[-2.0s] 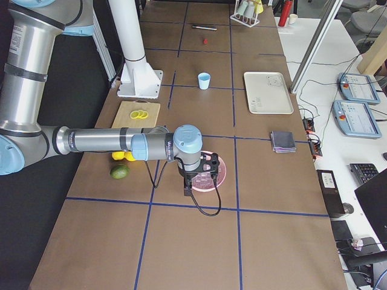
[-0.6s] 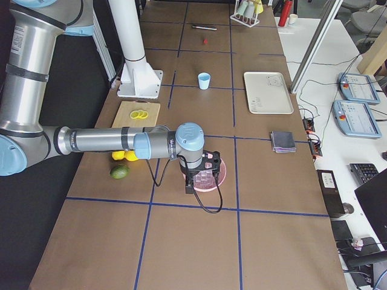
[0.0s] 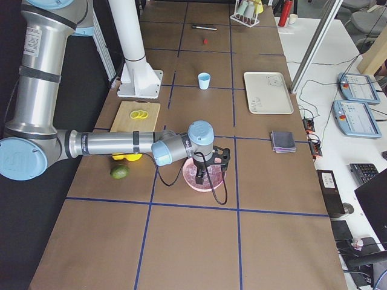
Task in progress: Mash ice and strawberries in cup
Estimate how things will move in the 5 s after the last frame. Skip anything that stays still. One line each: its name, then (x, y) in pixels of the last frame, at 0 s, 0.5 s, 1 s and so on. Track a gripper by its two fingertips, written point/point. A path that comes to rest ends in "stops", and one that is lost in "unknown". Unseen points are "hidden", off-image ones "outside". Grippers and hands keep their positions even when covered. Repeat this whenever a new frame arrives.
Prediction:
clear ice cube: (192, 174) (192, 174) (192, 174) (192, 174) (192, 174) (193, 172) (193, 165) (194, 158) hidden hidden hidden
robot's right gripper: (205, 162)/(201, 181) (210, 157)/(205, 172) (207, 158)/(202, 173) (204, 162)/(198, 176) (200, 163)/(194, 177) (199, 166)/(195, 174) (199, 167)/(196, 173) (199, 159)/(198, 164) (202, 127)/(201, 132) (205, 94)/(204, 98) (206, 75)/(205, 79)

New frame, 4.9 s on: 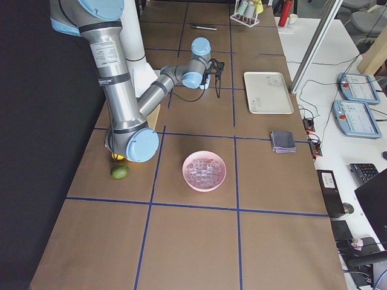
robot's right gripper: (206, 78)/(204, 82) (206, 71)/(205, 74) (204, 71)/(203, 75) (208, 67)/(202, 78) (215, 83)/(210, 96) (212, 120)/(211, 136) (209, 152)/(210, 170) (205, 160)/(207, 177) (202, 163)/(203, 180) (201, 165)/(202, 181) (201, 170)/(202, 177)

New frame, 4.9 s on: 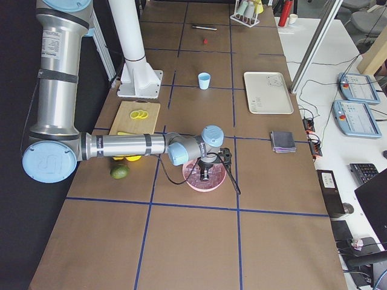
clear ice cube: (204, 179) (203, 149) (201, 118) (199, 88) (201, 80) (203, 74) (204, 70) hidden hidden hidden hidden
robot's right gripper: (201, 169)/(202, 179) (202, 161)/(203, 165) (200, 122)/(200, 126) (200, 83)/(199, 87) (200, 68)/(198, 71) (203, 67)/(201, 70) (203, 66)/(201, 73) (207, 71)/(203, 83) (210, 94)/(208, 108) (213, 118)/(213, 133) (217, 143)/(219, 159)

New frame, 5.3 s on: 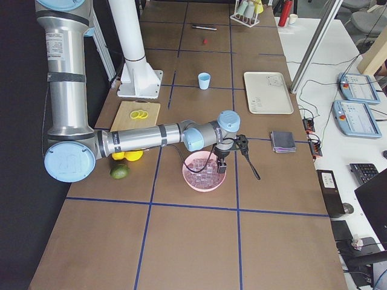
clear ice cube: (214, 179) (214, 179) (214, 179) (214, 176) (213, 169) (210, 142) (206, 110) (205, 95) (204, 85) (203, 74) hidden
robot's right gripper: (216, 154)/(219, 171) (213, 160)/(215, 177) (211, 163)/(212, 180) (209, 163)/(211, 179) (209, 164)/(210, 171) (209, 148)/(209, 153) (208, 110)/(207, 114) (203, 78)/(202, 82) (205, 70)/(204, 73) (207, 72)/(205, 75) (207, 69)/(204, 77)

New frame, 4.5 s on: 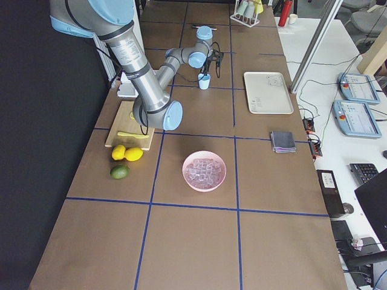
robot's left gripper: outside outside (206, 6)/(204, 10) (208, 26)/(207, 31) (207, 37)/(207, 42) (205, 39)/(205, 45) (205, 40)/(204, 46) (205, 42)/(205, 46) (207, 44)/(207, 46) (209, 55)/(210, 56) (201, 70)/(202, 71)
robot's right gripper: (207, 72)/(205, 75) (207, 70)/(204, 77) (210, 69)/(205, 81) (215, 81)/(211, 95) (212, 88)/(209, 103) stops

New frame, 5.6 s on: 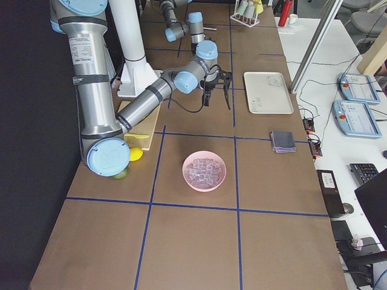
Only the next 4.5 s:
robot's left gripper: (202, 74)/(202, 75) (203, 74)/(203, 75) (207, 69)/(208, 71) (221, 50)/(221, 53) (219, 33)/(217, 37) (214, 25)/(213, 30) (209, 25)/(208, 30) (208, 27)/(208, 31) stops
robot's right gripper: (211, 91)/(207, 105) (211, 90)/(207, 105) (211, 90)/(207, 105) (211, 95)/(208, 110) (211, 97)/(208, 112) (212, 98)/(209, 113) stops

